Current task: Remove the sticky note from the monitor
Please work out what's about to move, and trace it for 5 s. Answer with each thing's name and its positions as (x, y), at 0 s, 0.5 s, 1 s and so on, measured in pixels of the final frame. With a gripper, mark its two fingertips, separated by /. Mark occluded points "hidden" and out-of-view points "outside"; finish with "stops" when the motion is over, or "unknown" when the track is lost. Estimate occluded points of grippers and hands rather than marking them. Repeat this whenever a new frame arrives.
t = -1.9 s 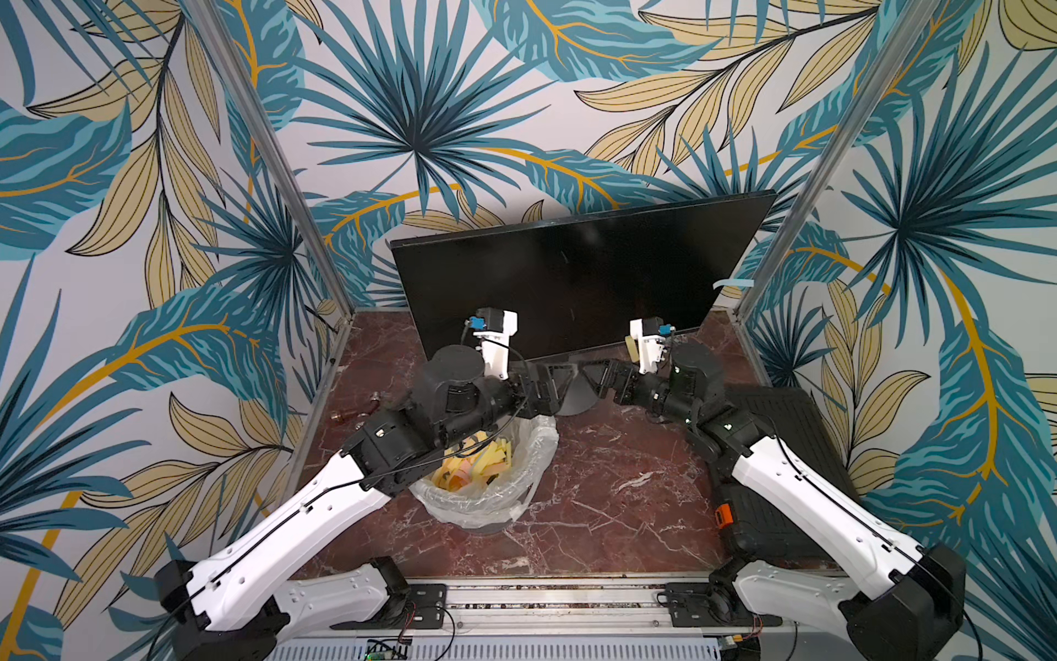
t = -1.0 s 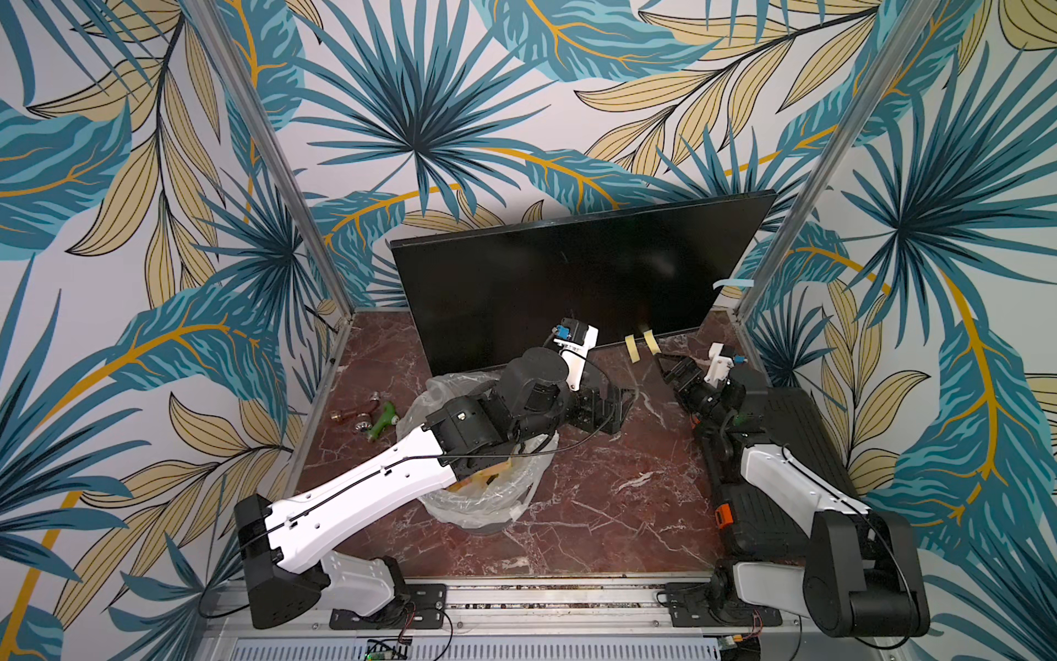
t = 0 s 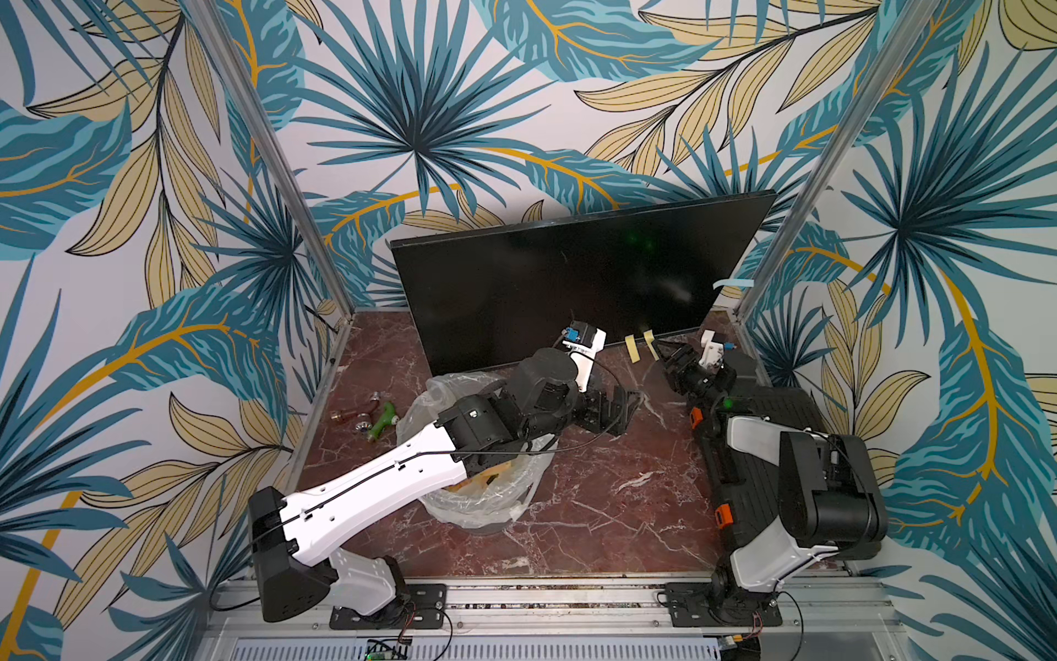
yellow sticky note: (651, 344) (651, 344) (657, 347) (636, 363) (571, 383) (509, 425) (484, 441) hidden hidden hidden hidden
robot's left gripper: (595, 381)/(641, 396) (596, 382)/(641, 397) (590, 380)/(636, 394) (539, 374)/(586, 383) (472, 365)/(517, 363) (450, 369)/(495, 364) (451, 368)/(496, 362) (509, 365)/(552, 367) (576, 379)/(619, 389) stops
robot's right gripper: (654, 342)/(658, 357) (654, 347)/(655, 349) (660, 354)/(660, 354) (643, 371)/(643, 371) (572, 384)/(572, 384) (498, 418)/(500, 417) (495, 415)/(515, 402) (576, 369)/(601, 369) (628, 363)/(645, 380) (630, 359)/(641, 376) (627, 348)/(636, 363)

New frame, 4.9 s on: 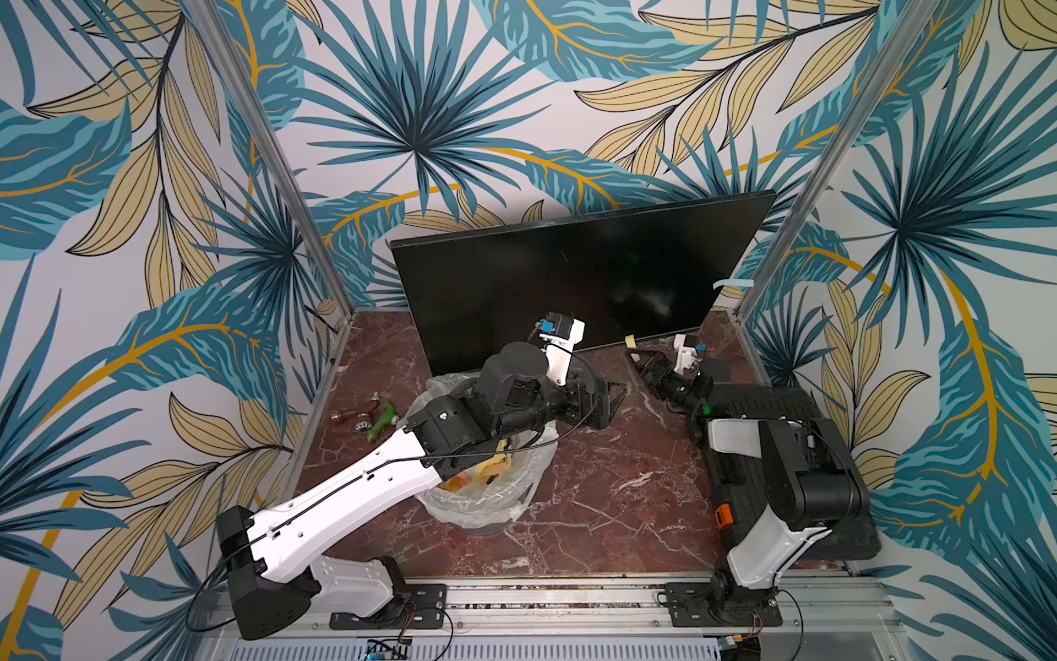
yellow sticky note: (631, 349) (631, 347) (634, 349) (636, 353) (608, 364) (523, 392) (489, 457) (487, 461) (487, 461) hidden hidden
robot's left gripper: (584, 375)/(628, 387) (583, 376)/(627, 388) (583, 376)/(627, 388) (554, 379)/(599, 390) (492, 367)/(538, 368) (457, 367)/(502, 359) (441, 367)/(484, 355) (475, 363)/(518, 358) (573, 377)/(620, 386) (625, 359)/(673, 374) (632, 357)/(681, 374)
robot's right gripper: (627, 351)/(637, 366) (627, 345)/(632, 354) (631, 352)/(631, 352) (641, 363)/(641, 363) (611, 368)/(611, 368) (523, 397)/(523, 397) (490, 421)/(509, 407) (529, 377)/(554, 365) (634, 328)/(655, 335) (722, 304)/(732, 325) (768, 292)/(769, 316)

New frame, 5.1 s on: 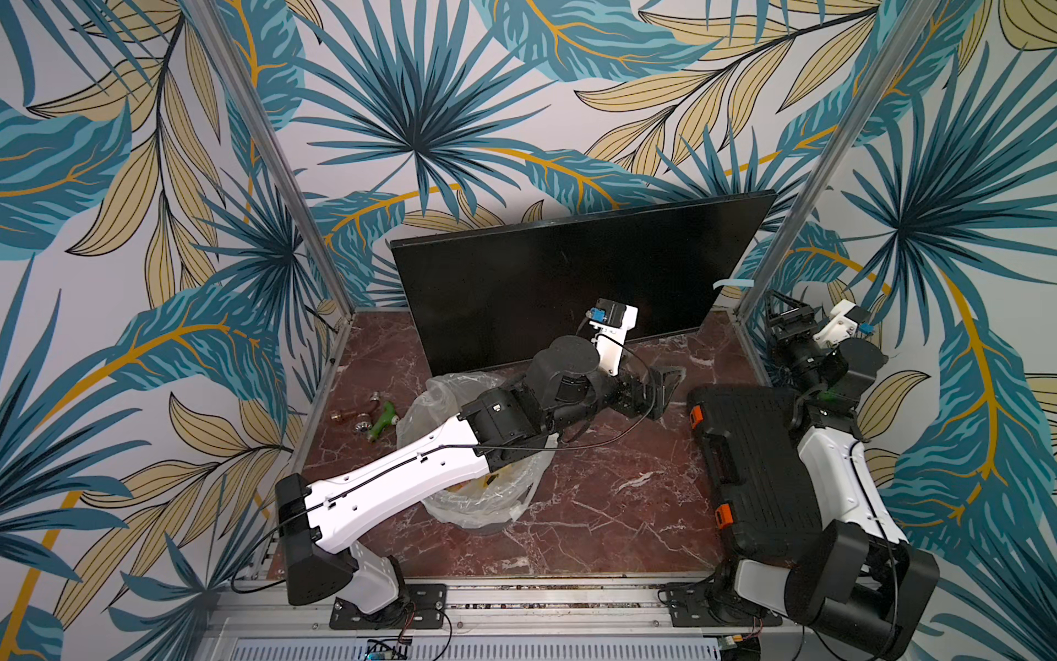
blue sticky note: (733, 283) (733, 283) (733, 283) (733, 283) (732, 283) (730, 291) (721, 316) (689, 355) (601, 379) (497, 421) (484, 473)
robot's left gripper: (633, 355)/(682, 372) (633, 353)/(681, 370) (637, 357)/(684, 373) (634, 358)/(680, 374) (631, 359)/(677, 374) (630, 363)/(676, 378) (618, 365)/(663, 380) (571, 370)/(615, 384) (489, 383)/(533, 392) (405, 387)/(456, 384) (365, 373)/(423, 359)
robot's right gripper: (768, 291)/(767, 315) (770, 285)/(764, 305) (749, 275)/(744, 294) (739, 270)/(735, 286) (738, 274)/(737, 277) (736, 280)/(736, 280) (740, 308)/(740, 308) (691, 346)/(691, 346) (594, 366)/(594, 366) (474, 411)/(478, 409) (447, 424)/(475, 405)

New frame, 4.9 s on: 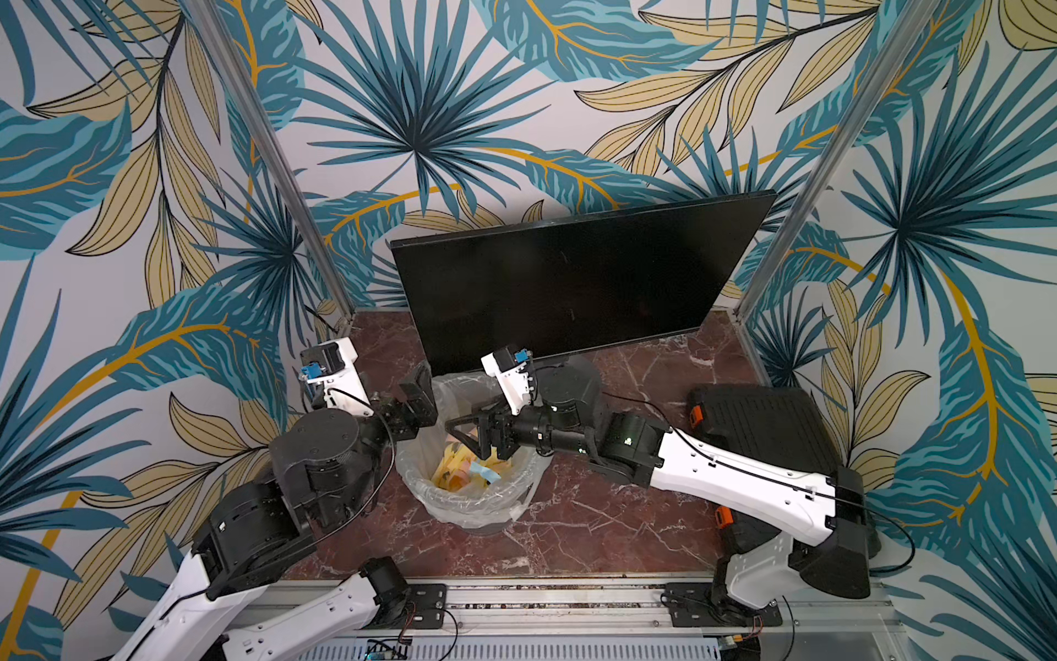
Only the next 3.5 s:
robot's left gripper: (373, 376)/(430, 366) (320, 375)/(370, 344) (328, 391)/(374, 363) (349, 403)/(395, 387) (362, 407)/(408, 398) (400, 396)/(440, 400) (412, 393)/(450, 400) (409, 392)/(448, 397)
robot's right gripper: (447, 426)/(471, 410) (528, 377)/(564, 361) (683, 364)/(726, 377) (722, 387)/(764, 412) (704, 394)/(746, 411) (684, 394)/(724, 404) (672, 393)/(712, 399) (671, 394)/(711, 398)

